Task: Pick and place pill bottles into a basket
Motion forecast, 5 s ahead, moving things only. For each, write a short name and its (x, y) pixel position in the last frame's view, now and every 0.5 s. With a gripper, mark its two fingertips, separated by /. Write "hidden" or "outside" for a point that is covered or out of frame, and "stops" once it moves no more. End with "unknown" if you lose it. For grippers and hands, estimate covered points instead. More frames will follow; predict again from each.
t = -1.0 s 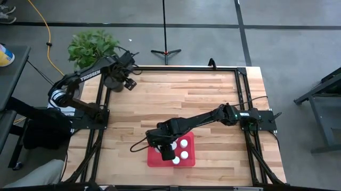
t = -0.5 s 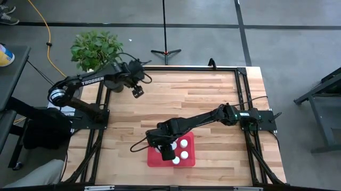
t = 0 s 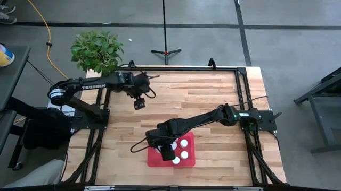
robot's left gripper: (141, 92)/(143, 101) (142, 99)/(143, 109) (141, 99)/(142, 109) (140, 98)/(142, 109) (144, 111)/(143, 122) (145, 120)/(143, 132) (149, 122)/(146, 134) (151, 117)/(148, 128) (147, 119)/(143, 129) (144, 120)/(139, 131) (144, 121)/(139, 131)
robot's right gripper: (163, 149)/(163, 144) (165, 151)/(164, 146) (164, 154)/(162, 142) (165, 150)/(163, 137) (167, 139)/(167, 123) (174, 137)/(174, 120) (191, 141)/(189, 123) (216, 130)/(212, 114) (217, 129)/(213, 115) (215, 131)/(211, 117) (216, 129)/(214, 115)

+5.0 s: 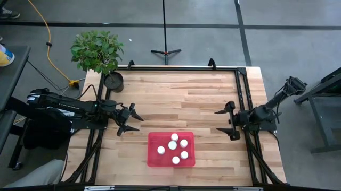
robot's left gripper: (144, 121)/(139, 131) (144, 120)/(139, 131) (144, 118)/(140, 129) (139, 118)/(133, 129) (134, 118)/(129, 129) stops
robot's right gripper: (216, 129)/(214, 115) (216, 128)/(214, 113) (215, 132)/(213, 118) (217, 136)/(212, 122) (215, 129)/(213, 114) (210, 118)/(209, 105) (219, 130)/(212, 117) (227, 132)/(218, 119) stops

